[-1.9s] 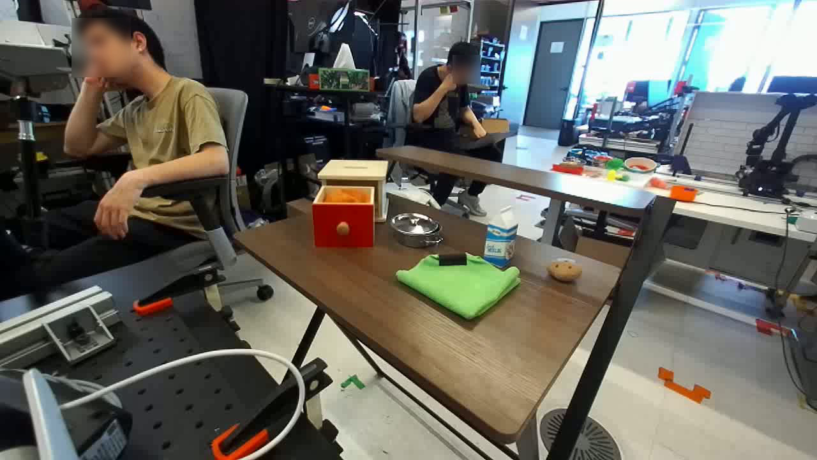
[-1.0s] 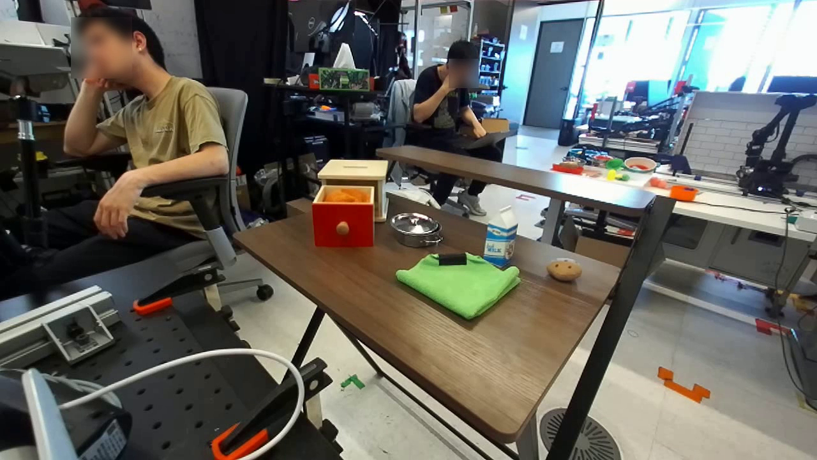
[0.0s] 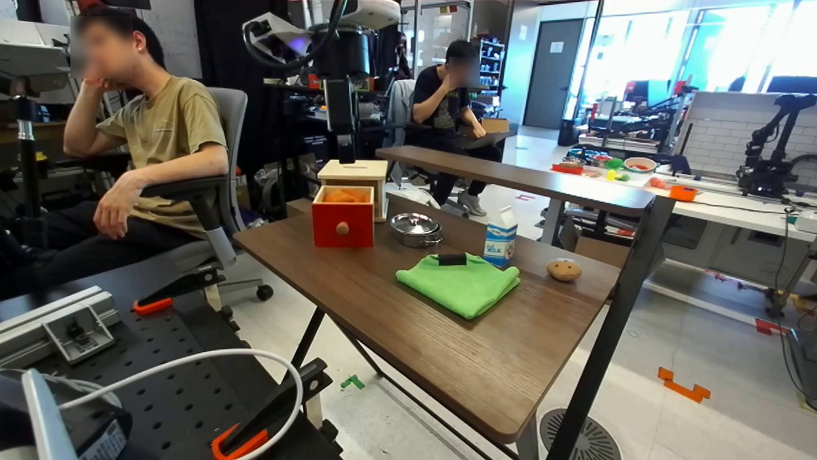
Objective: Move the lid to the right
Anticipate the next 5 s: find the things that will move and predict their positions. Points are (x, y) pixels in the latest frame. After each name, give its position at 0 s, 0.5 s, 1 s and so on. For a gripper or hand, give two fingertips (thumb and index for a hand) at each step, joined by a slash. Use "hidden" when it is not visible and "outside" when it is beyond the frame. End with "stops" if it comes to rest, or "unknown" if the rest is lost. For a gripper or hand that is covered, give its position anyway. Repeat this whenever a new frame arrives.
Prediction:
hand of person in black shirt on the left: (454, 77)/(458, 73) (454, 77)/(458, 73) (454, 77)/(458, 73) (454, 77)/(458, 73) (454, 77)/(458, 73) (454, 77)/(458, 73) (454, 77)/(458, 73) (454, 81)/(458, 77) (454, 84)/(458, 81) (455, 96)/(459, 93) (456, 123)/(462, 124)
gripper: (349, 163)/(354, 158) (353, 167)/(359, 163) (372, 188)/(382, 180) (397, 206)/(405, 196) (407, 215)/(414, 203) (417, 219)/(422, 207) (409, 215)/(411, 203) (420, 217)/(411, 206) (421, 225)/(408, 214) stops

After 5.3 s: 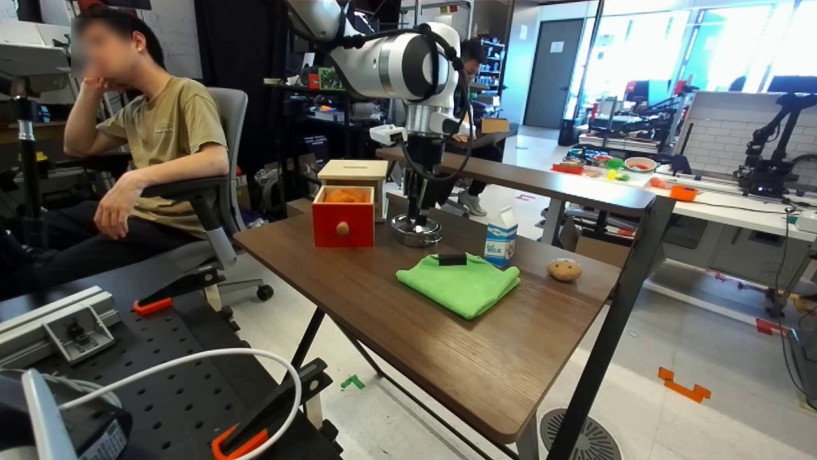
round silver pot lid: (415, 224) (416, 222) (421, 216) (426, 210) (416, 215) (406, 220) (370, 244) (354, 262) (356, 273) (357, 286) (357, 287)
gripper: (421, 226)/(413, 219) (419, 223)/(416, 221) (420, 221)/(417, 218) (430, 210)/(427, 207) (429, 204)/(426, 201) (414, 215)/(411, 212) (368, 244)/(366, 240) (351, 263)/(352, 259) (355, 270)/(359, 266) (354, 286)/(360, 282) (353, 286)/(365, 278)

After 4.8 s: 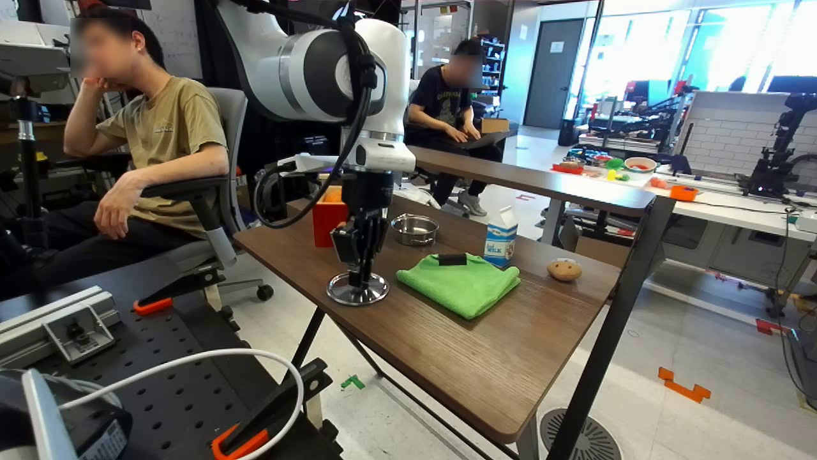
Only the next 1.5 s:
gripper: (356, 286)/(362, 281) (348, 283)/(369, 270) (362, 238)/(370, 226) (393, 168)/(376, 165)

